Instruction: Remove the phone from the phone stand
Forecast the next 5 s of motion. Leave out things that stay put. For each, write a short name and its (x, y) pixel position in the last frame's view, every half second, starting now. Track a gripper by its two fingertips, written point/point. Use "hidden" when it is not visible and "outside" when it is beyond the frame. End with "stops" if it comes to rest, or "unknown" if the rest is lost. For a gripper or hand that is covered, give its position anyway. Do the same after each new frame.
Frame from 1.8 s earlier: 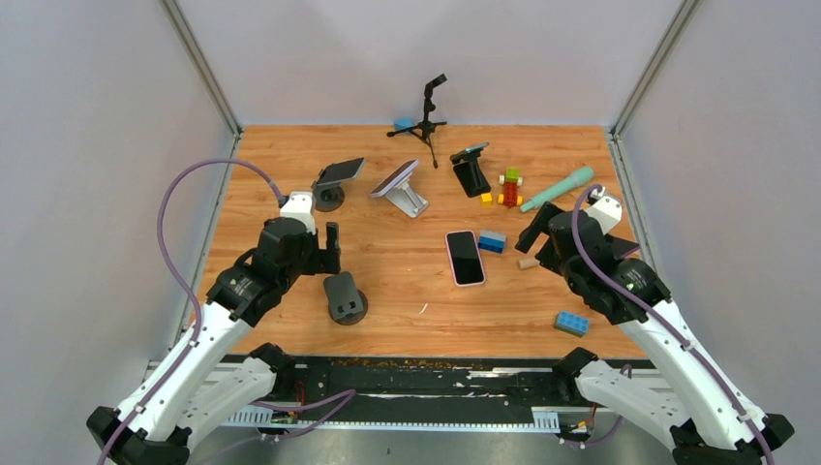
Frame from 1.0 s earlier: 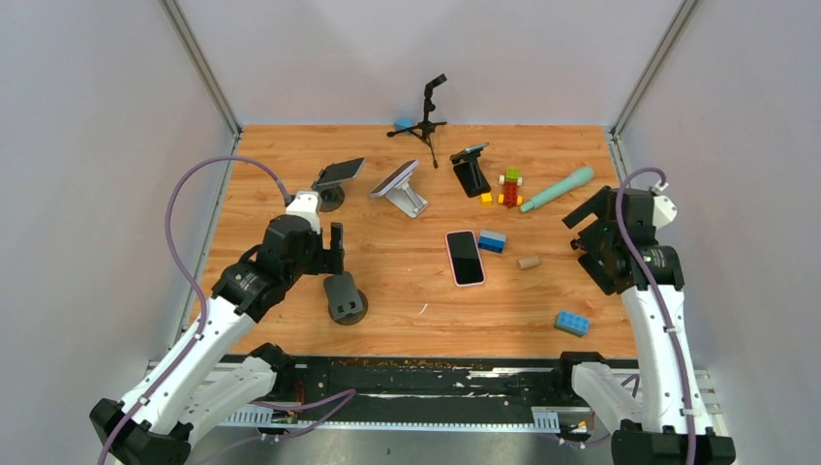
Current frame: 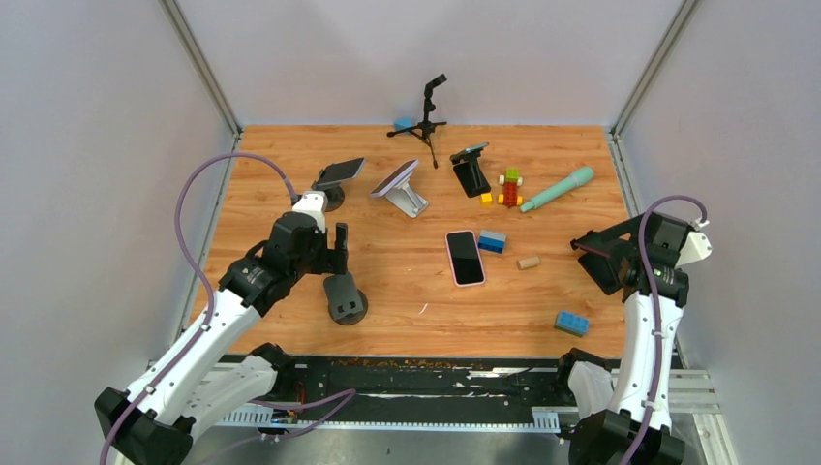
black phone with purple edge: (605, 244) (605, 244) (605, 244) (605, 244) (605, 244) (606, 244) (608, 242) (612, 237) (614, 222) (568, 213) (473, 231)
robot's right gripper: (609, 236)/(628, 275) (618, 234)/(635, 269) (615, 232)/(629, 261) (609, 235)/(619, 255) (611, 242)/(619, 256) (616, 248)/(620, 255) (622, 239)/(625, 245) (626, 235)/(628, 239) (633, 221)/(636, 225) (595, 205)/(597, 210) (498, 212)/(500, 214)

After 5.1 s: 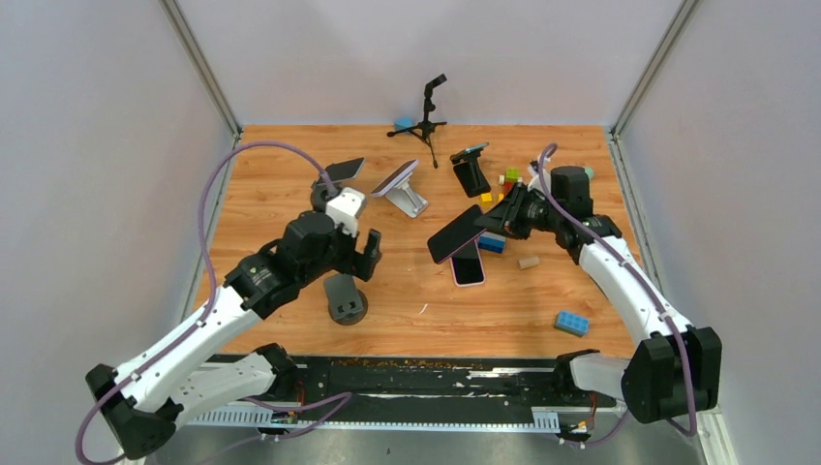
black phone with purple edge: (457, 234) (435, 258) (424, 273) (420, 275) (419, 276) (418, 276) (417, 277) (414, 278) (410, 279) (413, 274) (421, 267)
robot's left gripper: (346, 237)/(380, 254) (397, 251)/(422, 281) (399, 268)/(423, 296) (401, 267)/(425, 295) (405, 269)/(428, 296) (406, 272)/(426, 295) (408, 275)/(428, 297) (401, 278)/(421, 299) (395, 276)/(418, 295) (405, 267)/(432, 278) (408, 265)/(436, 269)
robot's right gripper: (477, 221)/(480, 223) (447, 245)/(450, 247) (439, 261)/(442, 262) (433, 261)/(435, 261) (430, 262)/(432, 263) (429, 263)/(431, 264) (429, 264)/(431, 264) (426, 265)/(434, 269) (460, 241)/(479, 244) (483, 246)/(506, 250) (492, 253)/(516, 256)

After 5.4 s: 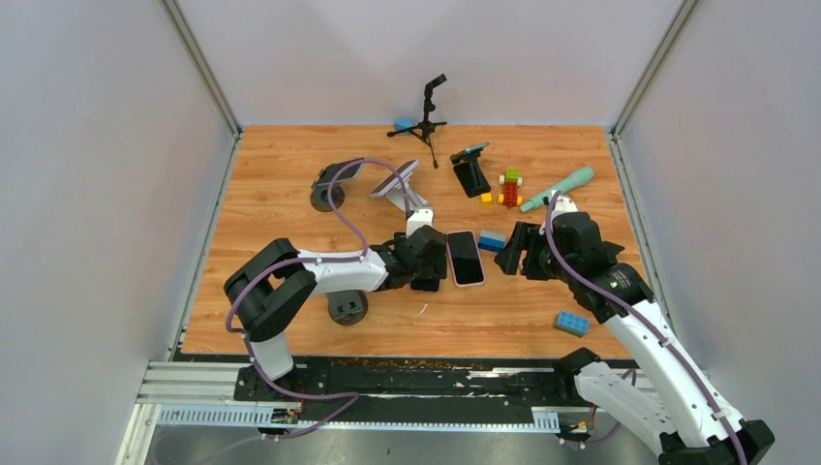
robot's left gripper: (416, 263)/(444, 265) (420, 261)/(447, 262) (410, 262)/(438, 263) (408, 261)/(439, 261) (402, 263)/(434, 264) (392, 234)/(428, 241) (349, 236)/(387, 250) (324, 248)/(361, 264) (333, 254)/(368, 272) stops
robot's right gripper: (497, 258)/(522, 261) (499, 264)/(524, 266) (499, 268)/(524, 270) (499, 268)/(524, 270) (499, 269)/(524, 270) (503, 265)/(530, 268) (492, 241)/(516, 249) (475, 189)/(497, 201) (466, 152)/(481, 169) (470, 143)/(480, 158) (473, 138)/(479, 148)

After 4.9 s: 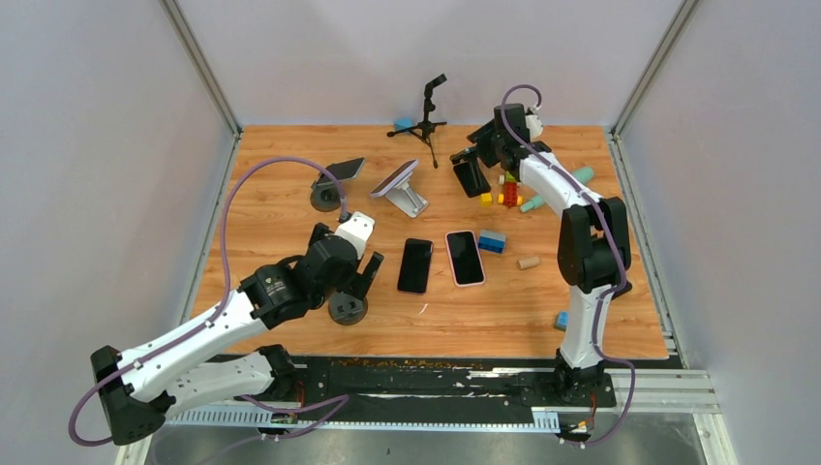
black phone with teal edge: (471, 150) (471, 150) (470, 150) (468, 150) (468, 145) (467, 145) (463, 186) (459, 227) (457, 257) (457, 272) (455, 279)
robot's left gripper: (332, 253)/(368, 272) (333, 254)/(368, 273) (332, 253)/(367, 272) (332, 254)/(367, 273) (332, 254)/(367, 272) (330, 252)/(366, 271) (330, 251)/(365, 270) (358, 257)/(388, 282) (411, 264)/(430, 296) (429, 272)/(444, 304) (434, 270)/(449, 302)
robot's right gripper: (472, 137)/(480, 150) (471, 142)/(477, 151) (473, 144)/(476, 148) (475, 143)/(478, 147) (478, 142)/(481, 146) (485, 128)/(488, 131) (480, 176)/(482, 179) (480, 220)/(482, 222) (481, 251)/(483, 252) (477, 261)/(479, 262) (473, 268)/(474, 269)

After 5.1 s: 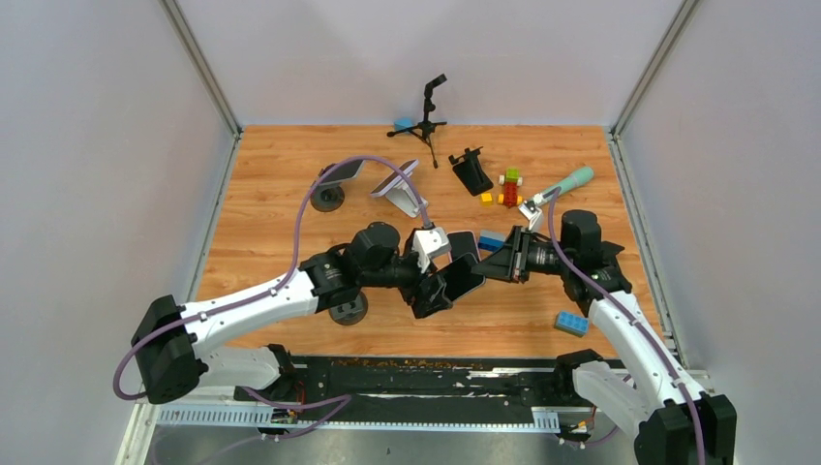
black phone with teal edge: (454, 280) (453, 281) (450, 281) (444, 280) (413, 268) (384, 253) (376, 244) (376, 240) (373, 236) (378, 250) (379, 253)
robot's left gripper: (438, 272)/(452, 305) (442, 278)/(456, 311) (438, 278)/(451, 305) (432, 280)/(446, 306) (398, 268)/(421, 286) (359, 258)/(386, 263) (357, 248)/(384, 250) (362, 246)/(389, 246) (371, 230)/(398, 230) (369, 257)/(395, 256) (368, 256)/(395, 256)
robot's right gripper: (471, 269)/(473, 270) (467, 272)/(468, 273) (464, 271)/(466, 272) (461, 266)/(472, 273) (467, 266)/(483, 272) (469, 268)/(487, 275) (470, 267)/(489, 274) (472, 272)/(492, 279) (472, 275)/(492, 282) stops

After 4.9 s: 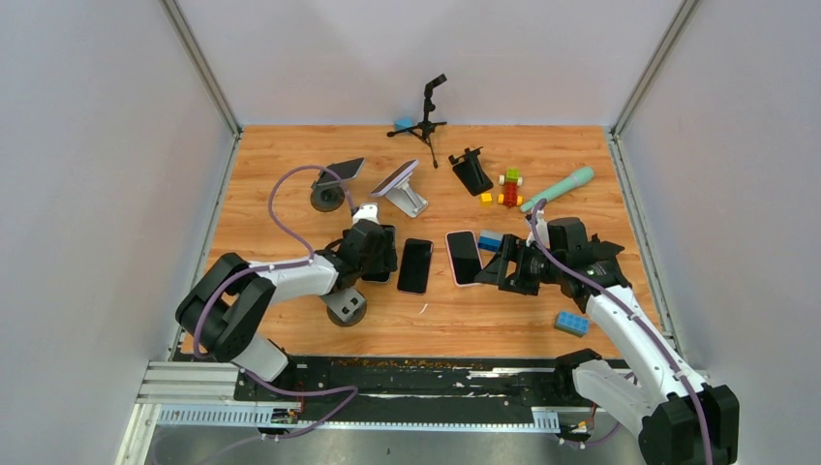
robot's left gripper: (369, 258)/(395, 257) (368, 255)/(395, 255) (366, 255)/(395, 254) (356, 262)/(388, 261) (342, 227)/(379, 224) (314, 199)/(351, 193) (310, 205)/(348, 200) (291, 242)/(329, 240) (288, 249)/(326, 249) stops
robot's right gripper: (476, 278)/(497, 285) (476, 279)/(498, 286) (477, 280)/(499, 286) (477, 280)/(499, 286) (477, 280)/(499, 286) (477, 280)/(500, 286) (477, 268)/(498, 274) (415, 207)/(437, 212) (366, 172)/(383, 180) (359, 165)/(372, 173) (352, 169)/(361, 175)

